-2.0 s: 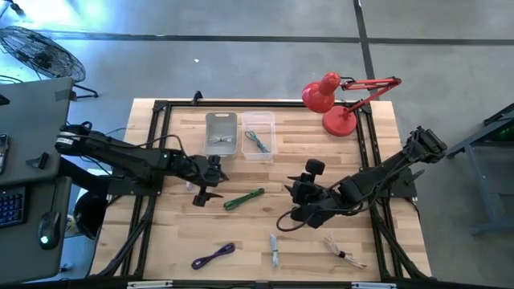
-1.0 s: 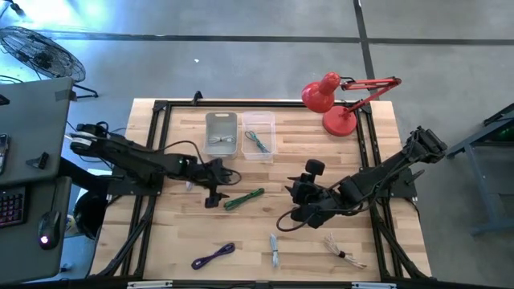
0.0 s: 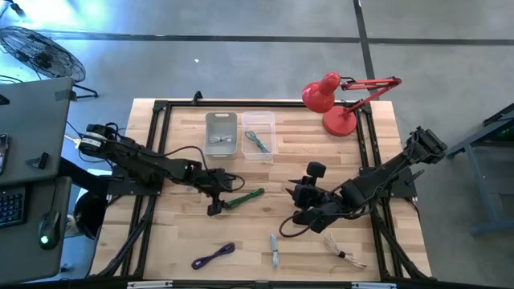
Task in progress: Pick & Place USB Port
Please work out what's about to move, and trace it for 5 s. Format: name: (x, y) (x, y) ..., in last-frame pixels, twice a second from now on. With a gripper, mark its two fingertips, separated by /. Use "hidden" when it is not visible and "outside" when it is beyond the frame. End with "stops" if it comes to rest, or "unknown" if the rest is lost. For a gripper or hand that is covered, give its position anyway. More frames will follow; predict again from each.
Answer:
green cable bundle: (243, 199) (244, 199) (245, 198) (246, 197) (246, 192) (246, 188) (248, 186) (250, 189) (250, 187) (247, 179) (249, 162)
robot's left gripper: (231, 193)/(230, 208) (233, 196)/(232, 210) (236, 197)/(235, 203) (240, 196)/(240, 197) (239, 182)/(239, 182) (233, 178)/(233, 178) (237, 181)/(236, 181) (239, 184)/(239, 184) (238, 183)/(238, 183) (238, 183)/(237, 185) (223, 188)/(222, 191)
robot's right gripper: (287, 188)/(289, 181) (287, 189)/(289, 182) (288, 192)/(290, 185) (290, 192)/(292, 185) (287, 194)/(289, 186) (269, 198)/(270, 186) (261, 200)/(262, 184) (259, 199)/(259, 183) (259, 192)/(259, 189) (259, 179)/(259, 177) (263, 165)/(264, 163)

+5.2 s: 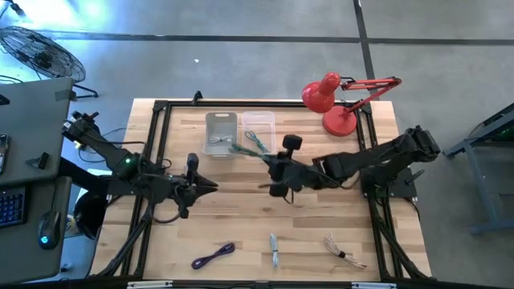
green cable bundle: (252, 153) (263, 128) (265, 133) (262, 135) (258, 137) (260, 138) (262, 139) (260, 143) stops
robot's right gripper: (264, 158)/(265, 156) (271, 133)/(272, 132) (275, 138)/(276, 136) (271, 138)/(272, 136) (266, 139)/(267, 138) (269, 135)/(270, 134) (266, 136)/(268, 134) (262, 140)/(264, 137) (257, 147)/(259, 142) (252, 140)/(255, 135) (261, 178)/(260, 171)

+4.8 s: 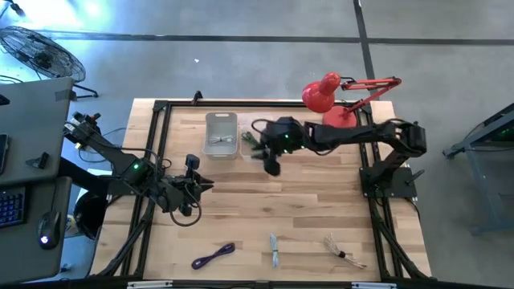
beige cable bundle: (342, 253) (342, 253) (342, 253) (342, 253) (342, 253) (342, 253) hidden hidden hidden hidden (249, 144)
robot's left gripper: (214, 182)/(213, 185) (214, 183)/(213, 186) (214, 184)/(213, 187) (213, 183)/(213, 186) (219, 189)/(218, 192) (223, 196)/(223, 199) (224, 198)/(223, 201) (222, 197)/(221, 200) (219, 192)/(218, 194) (212, 189)/(211, 191) (205, 178)/(205, 180)
robot's right gripper: (251, 157)/(252, 151) (285, 203)/(284, 196) (301, 220)/(301, 212) (317, 226)/(320, 217) (328, 246)/(333, 235) (332, 250)/(337, 240) (333, 246)/(337, 237) (326, 234)/(326, 234) (297, 222)/(297, 222) (264, 182)/(264, 182) (249, 134)/(249, 134)

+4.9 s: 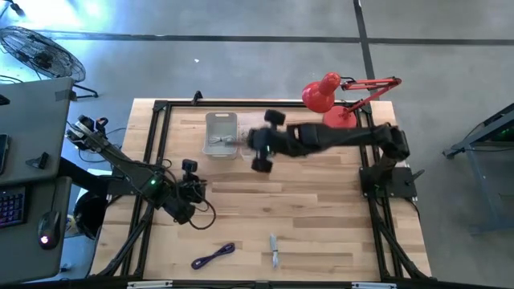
robot's left gripper: (207, 180)/(206, 183) (205, 176)/(205, 179) (205, 177)/(205, 180) (205, 177)/(204, 180) (203, 178)/(203, 181) (202, 178)/(202, 180) (205, 176)/(205, 179) (190, 166)/(191, 169) (196, 178)/(196, 181) (193, 173)/(194, 176) (185, 161)/(189, 172)
robot's right gripper: (254, 139)/(254, 139) (246, 129)/(247, 128) (245, 138)/(245, 138) (250, 137)/(250, 137) (254, 134)/(255, 132) (249, 136)/(254, 129) (243, 150)/(244, 142) (258, 181)/(257, 172) (266, 185)/(265, 176) (271, 187)/(270, 178) (273, 193)/(272, 185)

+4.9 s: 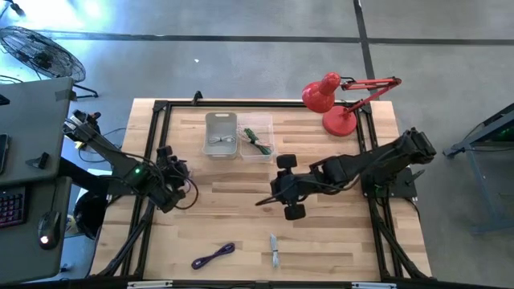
grey cable bundle: (190, 178) (190, 178) hidden hidden hidden hidden (190, 178) (195, 171) (204, 150) (215, 142) (218, 144)
robot's left gripper: (187, 161)/(189, 171) (180, 167)/(188, 179) (181, 167)/(190, 176) (178, 172)/(188, 179) (186, 175)/(194, 184) (186, 178)/(193, 186) (189, 178)/(190, 180) (201, 170)/(202, 172) (209, 145)/(210, 147) (211, 128)/(215, 136) (217, 129)/(221, 139)
robot's right gripper: (273, 193)/(271, 185) (276, 190)/(275, 182) (278, 196)/(276, 188) (279, 202)/(277, 194) (279, 204)/(278, 196) (280, 204)/(278, 197) (279, 205)/(277, 197) (280, 207)/(278, 199) stops

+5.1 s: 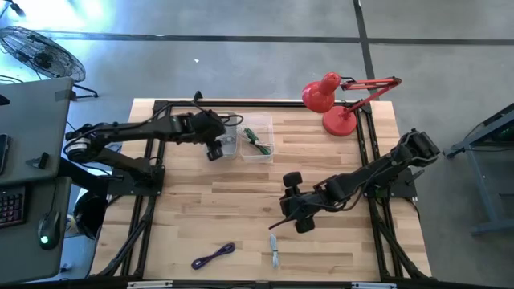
robot's left gripper: (219, 132)/(222, 142) (227, 162)/(227, 172) (227, 178)/(224, 189) (225, 186)/(222, 198) (224, 187)/(222, 199) (225, 185)/(223, 197) (226, 182)/(225, 194) stops
robot's right gripper: (283, 208)/(281, 200) (288, 230)/(284, 222) (282, 249)/(278, 242) (281, 244)/(277, 236) (283, 243)/(278, 236) (286, 244)/(280, 238) (282, 239)/(276, 234) (275, 243)/(269, 238) (280, 243)/(273, 239) (281, 253)/(275, 249) (282, 255)/(275, 251)

